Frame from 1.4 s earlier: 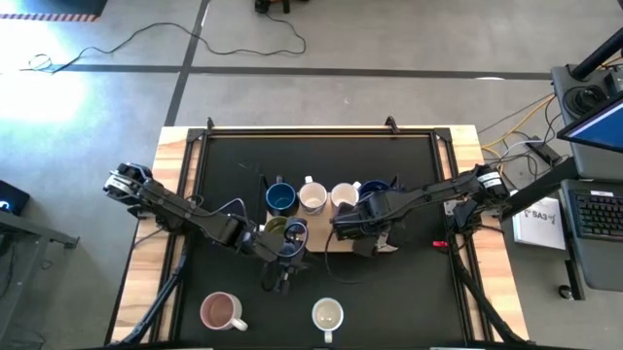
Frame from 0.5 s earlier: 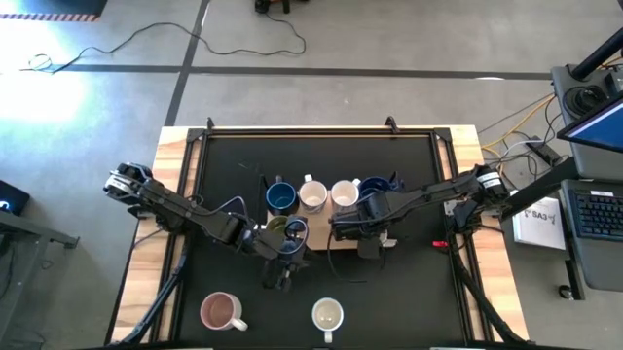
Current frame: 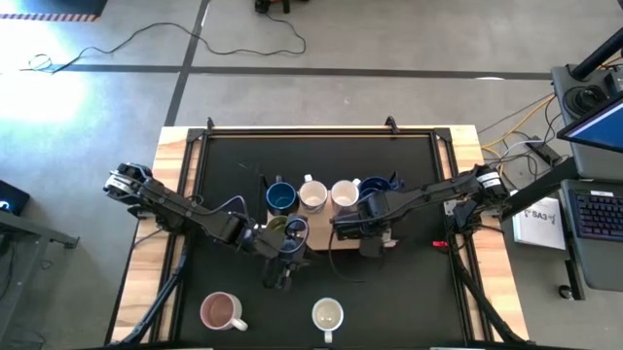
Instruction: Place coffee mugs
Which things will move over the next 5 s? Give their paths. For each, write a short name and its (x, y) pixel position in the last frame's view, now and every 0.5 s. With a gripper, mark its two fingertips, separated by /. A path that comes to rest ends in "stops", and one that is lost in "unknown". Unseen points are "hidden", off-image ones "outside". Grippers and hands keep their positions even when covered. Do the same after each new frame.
left gripper: (321, 256)/(319, 260) (321, 255)/(319, 259) (321, 255)/(319, 259) (321, 255)/(319, 259) (321, 255)/(319, 259) (314, 261)/(312, 264) (305, 269)/(303, 272) (299, 274)/(297, 278) (299, 274)/(297, 278) (295, 280)/(293, 284) (290, 291)/(288, 295)
right gripper: (361, 228)/(367, 229) (361, 228)/(367, 229) (360, 228)/(368, 229) (358, 226)/(370, 228) (355, 226)/(370, 228) (353, 236)/(365, 244) (347, 254)/(356, 264) (335, 271)/(342, 278) (334, 272)/(342, 279) (331, 270)/(341, 280) (326, 278)/(339, 289)

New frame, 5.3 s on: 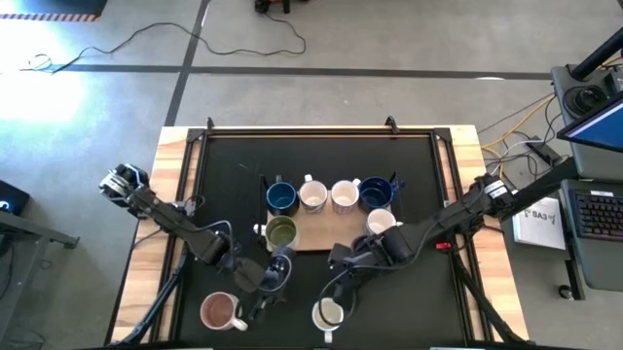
small cream mug: (328, 316) (328, 316) (328, 316) (331, 315) (332, 315) (333, 313) (336, 310) (338, 285) (338, 249) (345, 235) (347, 231)
left gripper: (286, 298)/(284, 302) (280, 299)/(279, 303) (272, 302)/(271, 306) (269, 303)/(268, 307) (269, 303)/(268, 307) (269, 303)/(268, 307) (269, 303)/(268, 306) (272, 300)/(271, 304) (278, 293)/(277, 297) (286, 280)/(286, 284) (287, 277)/(287, 281)
right gripper: (323, 284)/(338, 297) (324, 295)/(340, 308) (329, 306)/(348, 315) (332, 309)/(350, 314) (335, 309)/(349, 311) (340, 306)/(347, 306) (342, 301)/(348, 299) (343, 275)/(349, 273) (342, 240)/(348, 238) (348, 225)/(354, 223) (349, 223)/(355, 221)

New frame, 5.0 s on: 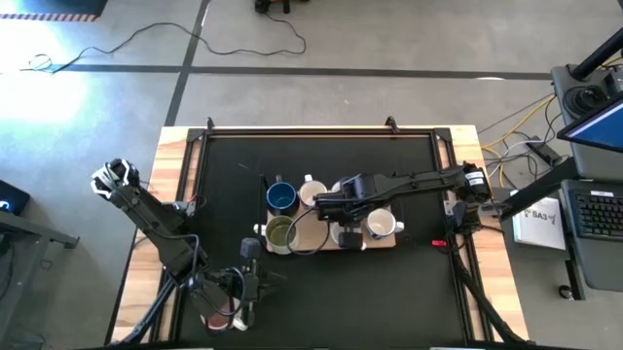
left gripper: (287, 277)/(287, 281) (288, 272)/(288, 276) (289, 269)/(289, 272) (290, 268)/(290, 271) (290, 268)/(290, 271) (290, 268)/(290, 271) (290, 268)/(290, 271) (290, 268)/(290, 271) (290, 268)/(290, 271) (271, 273)/(266, 277) (247, 278)/(236, 283)
right gripper: (349, 223)/(355, 221) (352, 223)/(358, 221) (354, 223)/(360, 221) (352, 224)/(362, 220) (350, 224)/(364, 220) (348, 230)/(360, 228) (346, 237)/(357, 237) (347, 241)/(355, 242) (350, 243)/(355, 245) stops

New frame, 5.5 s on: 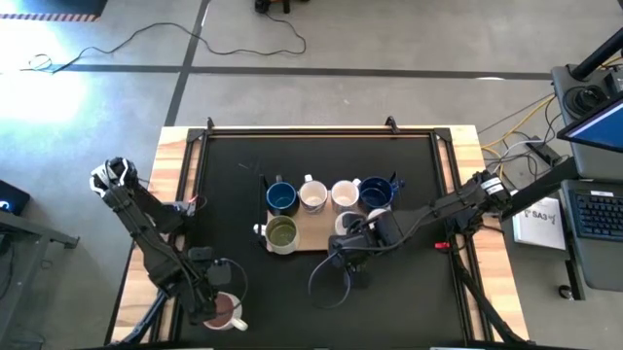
white mug with pink interior: (222, 311) (222, 312) (223, 314) (223, 314) (223, 314) (223, 314) (224, 312) (242, 303) (263, 294) (283, 292) (300, 282)
left gripper: (223, 283)/(205, 290) (220, 288)/(206, 298) (219, 290)/(207, 301) (216, 291)/(206, 302) (222, 291)/(210, 306) (223, 294)/(218, 307) (223, 294)/(220, 302) (245, 285)/(241, 291) (269, 277)/(265, 282) (292, 276)/(287, 280) (312, 267)/(307, 271)
right gripper: (348, 248)/(351, 250) (348, 248)/(351, 250) (348, 248)/(351, 250) (348, 248)/(351, 250) (348, 248)/(351, 250) (348, 248)/(351, 250) (348, 250)/(352, 251) (353, 250)/(357, 252) (358, 249)/(362, 251) (363, 255)/(367, 258) (367, 261)/(371, 263)

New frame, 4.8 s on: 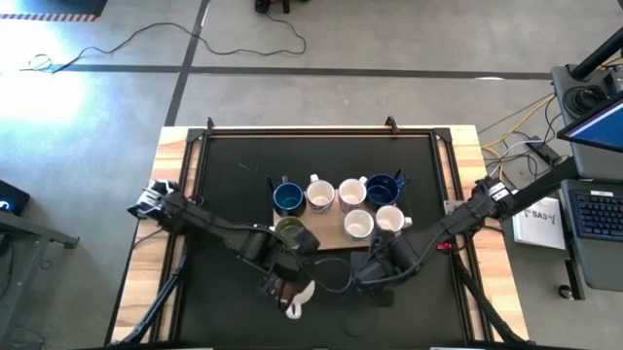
white mug with pink interior: (294, 291) (309, 269) (319, 252) (319, 244) (319, 239) (320, 233) stops
left gripper: (306, 276)/(301, 280) (321, 254)/(316, 258) (330, 236)/(325, 240) (329, 228)/(324, 232) (327, 222)/(323, 226) (326, 215)/(320, 224) (329, 215)/(317, 227) (315, 237)/(303, 249) (274, 233)/(267, 243) (260, 232)/(257, 239) (265, 233)/(263, 237)

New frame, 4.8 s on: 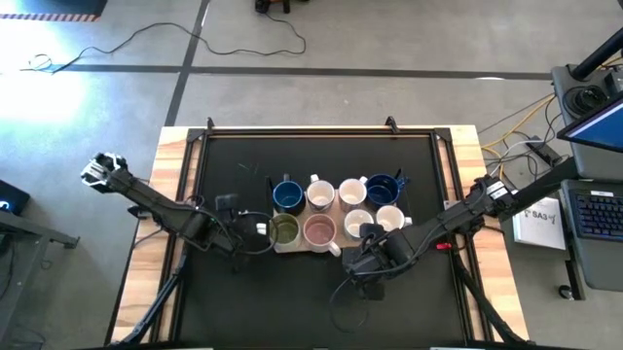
left gripper: (263, 233)/(261, 237) (269, 233)/(267, 237) (272, 235)/(271, 239) (276, 236)/(275, 240) (279, 236)/(278, 240) (275, 239)/(274, 242) (258, 235)/(257, 239) (251, 231)/(251, 235) (255, 232)/(255, 236) stops
right gripper: (357, 251)/(361, 254) (357, 251)/(361, 254) (357, 251)/(361, 253) (354, 249)/(358, 252) (353, 249)/(357, 252) (353, 249)/(357, 252) (350, 248)/(353, 252) (361, 246)/(363, 250) (380, 244)/(382, 248) (393, 242)/(395, 246) (398, 242)/(400, 246)

